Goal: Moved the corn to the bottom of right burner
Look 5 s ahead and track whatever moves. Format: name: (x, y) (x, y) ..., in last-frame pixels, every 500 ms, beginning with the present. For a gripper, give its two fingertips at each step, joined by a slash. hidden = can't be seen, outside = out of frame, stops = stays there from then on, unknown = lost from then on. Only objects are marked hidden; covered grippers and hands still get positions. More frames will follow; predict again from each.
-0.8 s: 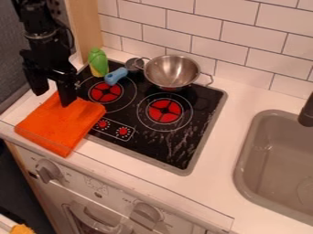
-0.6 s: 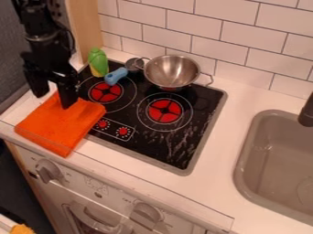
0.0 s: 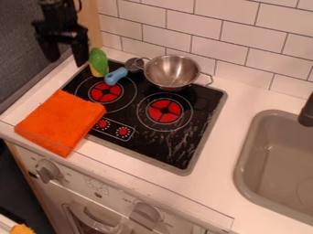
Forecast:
green and yellow toy corn: (98, 63) (98, 63) (98, 63) (98, 63) (99, 63) (101, 60) (101, 60) (101, 59) (97, 54) (116, 81) (139, 110)
black robot gripper: (53, 60)/(81, 64) (73, 54)/(100, 58) (77, 67)/(105, 72) (81, 78)/(108, 85) (85, 81)/(111, 86) (88, 66)/(112, 69) (90, 62)/(111, 66) (91, 59)/(109, 63) (90, 54)/(106, 59) (110, 83)/(126, 90) (132, 114)/(148, 123)

